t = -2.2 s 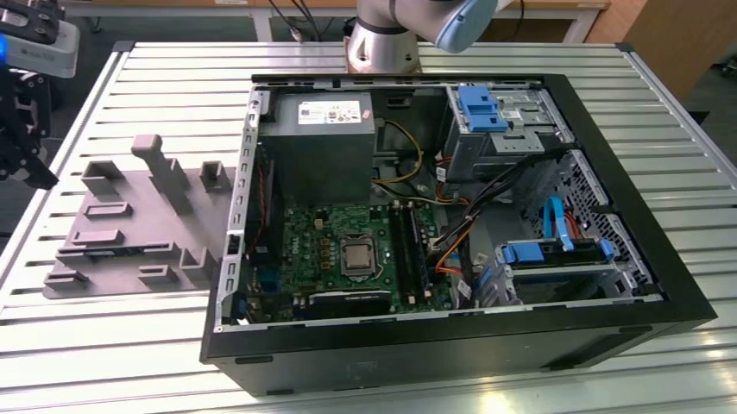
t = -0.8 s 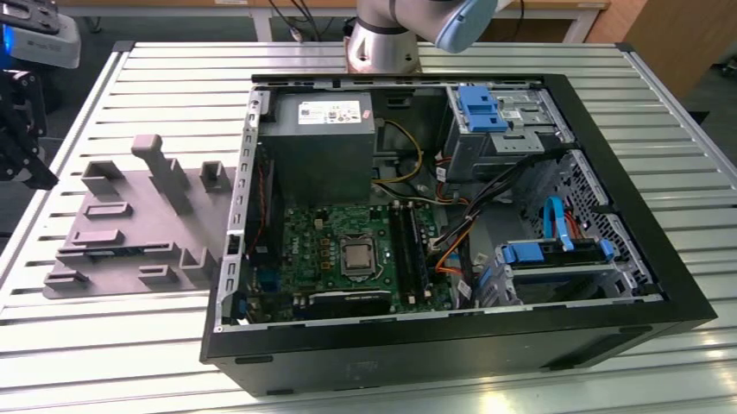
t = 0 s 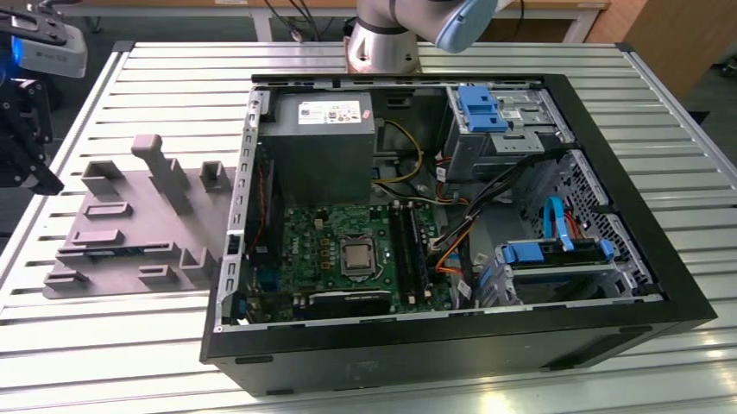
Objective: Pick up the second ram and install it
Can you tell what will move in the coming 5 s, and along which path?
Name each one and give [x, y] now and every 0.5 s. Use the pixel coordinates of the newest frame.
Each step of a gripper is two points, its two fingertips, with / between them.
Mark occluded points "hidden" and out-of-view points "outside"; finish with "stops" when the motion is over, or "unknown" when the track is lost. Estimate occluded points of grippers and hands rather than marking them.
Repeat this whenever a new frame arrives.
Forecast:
gripper: [55, 208]/[55, 208] [60, 211]/[60, 211] [67, 209]/[61, 220] [75, 206]/[61, 231] [78, 203]/[59, 237] [79, 203]/[61, 238] [82, 206]/[65, 241] [85, 211]/[70, 245] [87, 219]/[76, 246] [90, 223]/[79, 250] [94, 227]/[83, 254]

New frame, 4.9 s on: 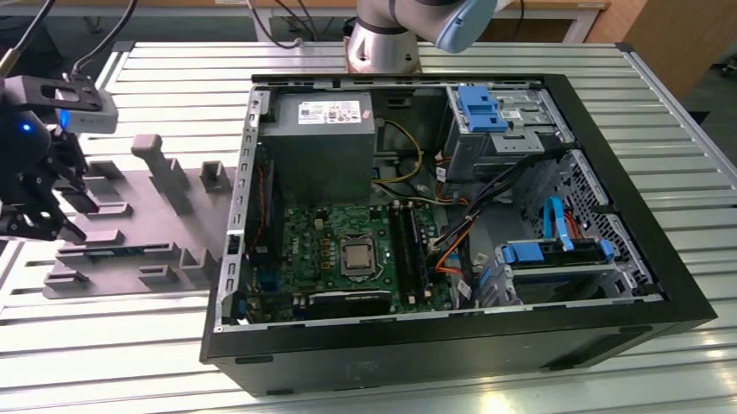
gripper: [93, 226]/[82, 253] [97, 232]/[88, 255] [100, 237]/[93, 257] [104, 241]/[96, 260] [106, 243]/[99, 263] [106, 243]/[99, 263] [109, 245]/[102, 265] [112, 249]/[105, 268] [114, 252]/[108, 271] [117, 254]/[110, 272] [118, 257]/[113, 273]

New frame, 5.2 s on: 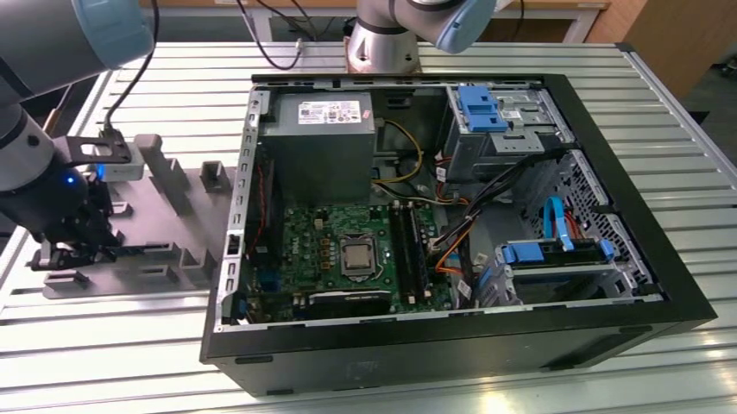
RAM stick: [116, 251] [116, 251] [116, 251] [115, 252] [115, 252] [113, 251] [111, 248] [108, 246] [105, 243] stops
gripper: [118, 259]/[113, 272] [117, 262]/[115, 268] [117, 262]/[115, 268] [116, 264]/[116, 266] [116, 263]/[115, 266] [115, 261]/[114, 264] [112, 259]/[111, 262] [108, 256]/[107, 259] [104, 253]/[103, 256] stops

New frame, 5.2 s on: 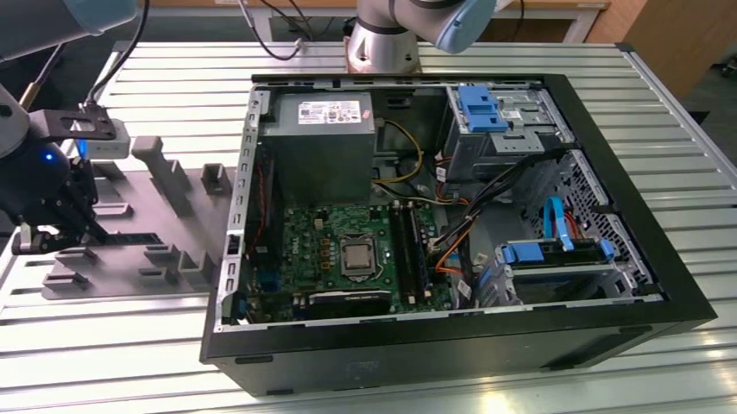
RAM stick: [104, 240] [103, 239] [101, 237] [98, 235] [97, 233] [95, 232] [94, 230] [93, 228] stops
gripper: [103, 251]/[102, 254] [102, 251]/[101, 253] [100, 249]/[99, 251] [97, 247]/[96, 249] [95, 245]/[94, 248] [93, 243]/[92, 246] [91, 242]/[90, 245] [90, 240]/[89, 243] [88, 239]/[87, 242] stops

